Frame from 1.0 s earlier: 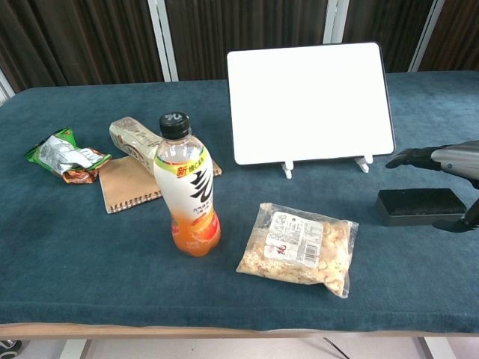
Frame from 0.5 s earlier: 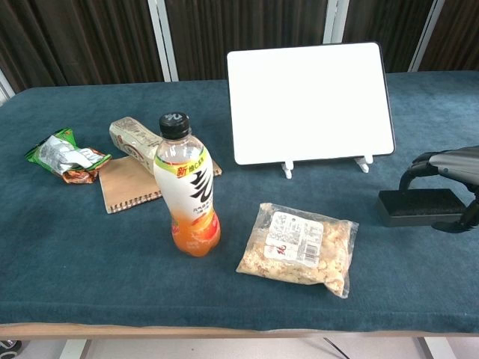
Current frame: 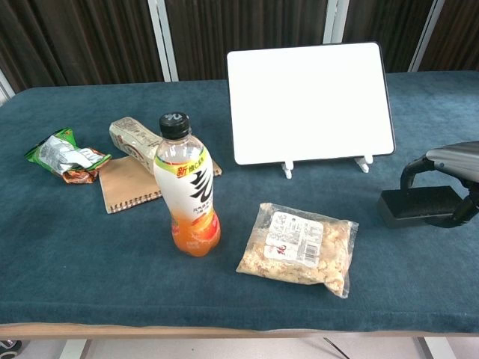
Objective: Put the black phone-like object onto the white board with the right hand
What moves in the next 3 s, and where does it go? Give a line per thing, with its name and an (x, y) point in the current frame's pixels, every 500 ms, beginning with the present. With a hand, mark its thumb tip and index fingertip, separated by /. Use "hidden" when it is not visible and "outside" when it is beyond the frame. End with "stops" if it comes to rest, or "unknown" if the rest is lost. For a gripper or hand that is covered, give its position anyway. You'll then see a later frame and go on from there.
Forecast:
black rectangular eraser: (421, 206) (385, 131) (349, 96) (328, 93) (324, 96) stops
right robot hand: (427, 220)/(405, 193) (386, 146)/(372, 118) (352, 111)/(340, 85) (331, 107)/(321, 81) (325, 110)/(314, 78) (334, 113)/(312, 53) (356, 126)/(330, 59)

